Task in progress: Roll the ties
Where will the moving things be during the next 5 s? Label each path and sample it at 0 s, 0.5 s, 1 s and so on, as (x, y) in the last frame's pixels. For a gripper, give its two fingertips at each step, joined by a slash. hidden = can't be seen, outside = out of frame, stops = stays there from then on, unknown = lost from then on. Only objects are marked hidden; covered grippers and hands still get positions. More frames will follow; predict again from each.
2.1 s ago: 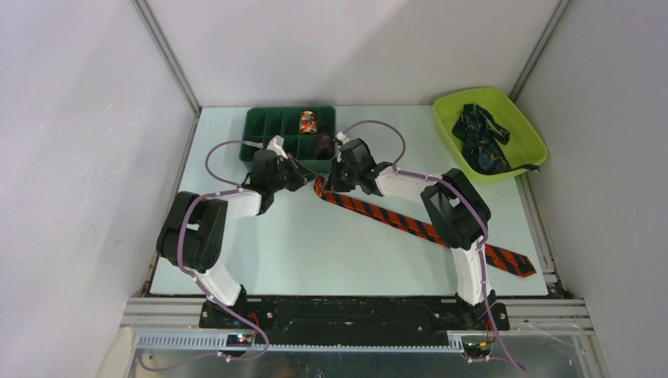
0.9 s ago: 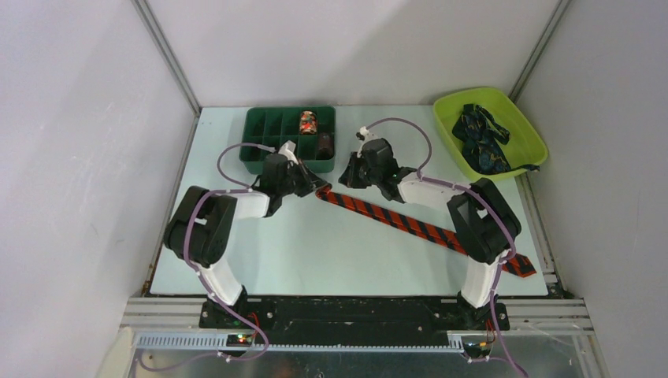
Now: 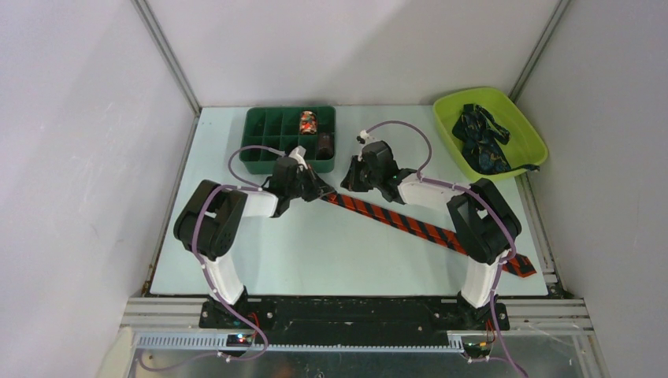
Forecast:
robot's left gripper: (334, 189)/(334, 189) (332, 191)/(332, 191) (331, 196)/(331, 196) (333, 194)/(333, 194) (332, 191)/(332, 190) (331, 187)/(333, 187) (331, 187)/(333, 187) (324, 177)/(325, 176) (303, 180)/(303, 180) (290, 183)/(290, 183) (293, 187)/(293, 187)
robot's right gripper: (343, 184)/(343, 184) (343, 184)/(343, 184) (343, 184)/(343, 184) (343, 184)/(343, 184) (343, 184)/(343, 184) (343, 185)/(343, 185) (341, 186)/(342, 186) (338, 187)/(338, 187) (334, 189)/(334, 189) (329, 191)/(329, 191) (324, 192)/(324, 192)

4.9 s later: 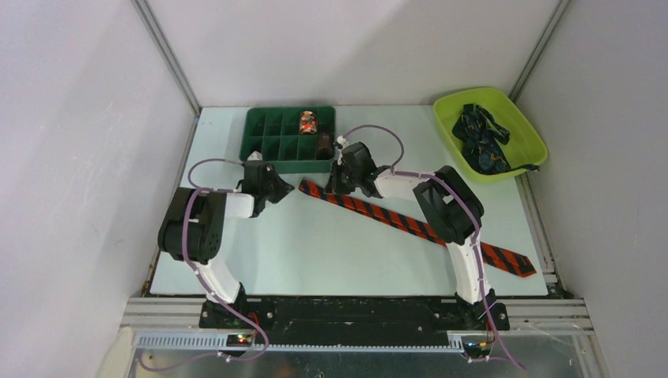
robot's left gripper: (292, 187)/(292, 187) (296, 186)/(296, 186) (298, 185)/(298, 185) (299, 185)/(299, 185) (300, 184)/(300, 184) (302, 180)/(302, 180) (307, 179)/(307, 179) (317, 180)/(317, 180) (321, 181)/(321, 181) stops
robot's right gripper: (325, 191)/(325, 191) (325, 192)/(325, 192) (325, 188)/(325, 188) (327, 188)/(327, 188) (325, 184)/(325, 184) (324, 191)/(324, 191) (324, 194)/(324, 194) (325, 193)/(325, 193) (339, 187)/(339, 187) (345, 187)/(345, 187) (348, 195)/(348, 195)

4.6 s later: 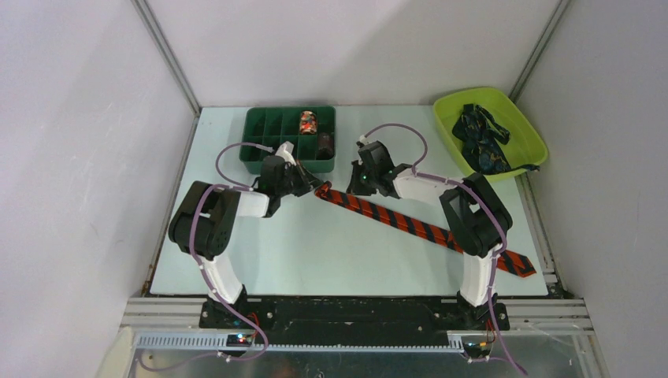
robot's right gripper: (348, 192)/(348, 192) (348, 196)/(348, 196) (347, 200)/(347, 200) (343, 200)/(343, 200) (340, 199)/(340, 199) (337, 190)/(338, 190) (333, 183)/(333, 183) (333, 193)/(333, 193) (332, 196)/(332, 196) stops

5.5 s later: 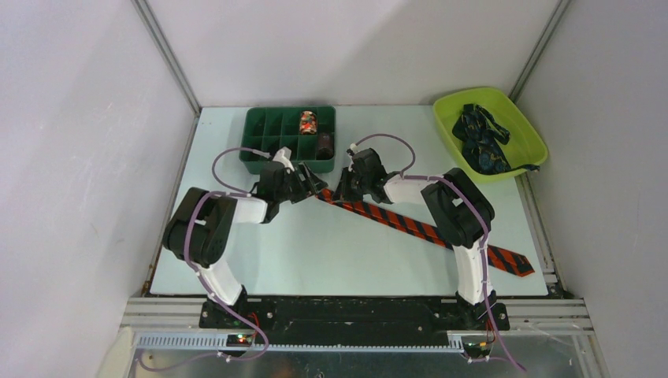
robot's left gripper: (312, 191)/(326, 184) (315, 191)/(324, 187) (317, 192)/(323, 190) (320, 191)/(321, 191) (320, 191)/(320, 191) (320, 187)/(320, 187) (320, 186)/(320, 186) (327, 182)/(327, 182) (329, 184)/(329, 184) (335, 187)/(335, 187) (340, 192)/(340, 192)
robot's right gripper: (332, 199)/(332, 199) (333, 199)/(333, 199) (333, 199)/(333, 199) (333, 198)/(333, 198) (334, 193)/(336, 194) (343, 179)/(345, 179) (356, 189)/(358, 189) (381, 180)/(382, 181) (390, 181)/(392, 182) stops

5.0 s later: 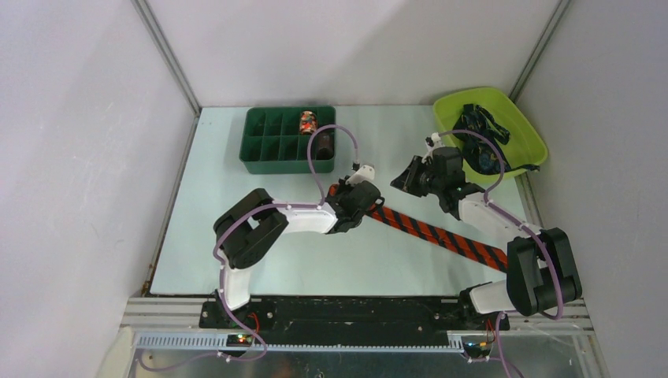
robot's left gripper: (339, 192)/(339, 192) (343, 194)/(343, 194) (348, 197)/(348, 197) (348, 198)/(353, 201) (347, 198)/(353, 201) (346, 194)/(355, 199) (345, 193)/(355, 198) (344, 183)/(355, 187) (316, 180)/(327, 180) (319, 182)/(328, 181) (323, 185)/(330, 184)
robot's right gripper: (392, 183)/(394, 184) (393, 184)/(394, 184) (393, 184)/(394, 184) (391, 184)/(393, 184) (391, 184)/(393, 185) (391, 184)/(393, 185) (390, 184)/(393, 185) (389, 185)/(392, 186) (356, 191)/(358, 191) (347, 194)/(348, 194) (346, 199)/(347, 199)

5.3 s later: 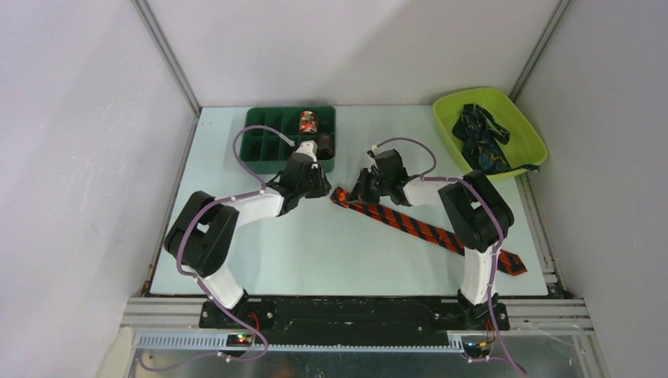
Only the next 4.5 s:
robot's left gripper: (323, 187)/(330, 186) (323, 188)/(329, 188) (313, 184)/(320, 183) (283, 191)/(291, 188) (269, 197)/(277, 192) (269, 197)/(277, 193) (270, 197)/(277, 193) (270, 198)/(278, 194) (269, 197)/(278, 192) (279, 193)/(288, 188)
robot's right gripper: (346, 200)/(347, 201) (346, 199)/(347, 199) (342, 181)/(352, 180) (331, 198)/(348, 181) (331, 203)/(345, 184) (333, 206)/(343, 191) (335, 204)/(342, 194) (333, 206)/(344, 190) (325, 204)/(340, 187) (350, 175)/(355, 173)

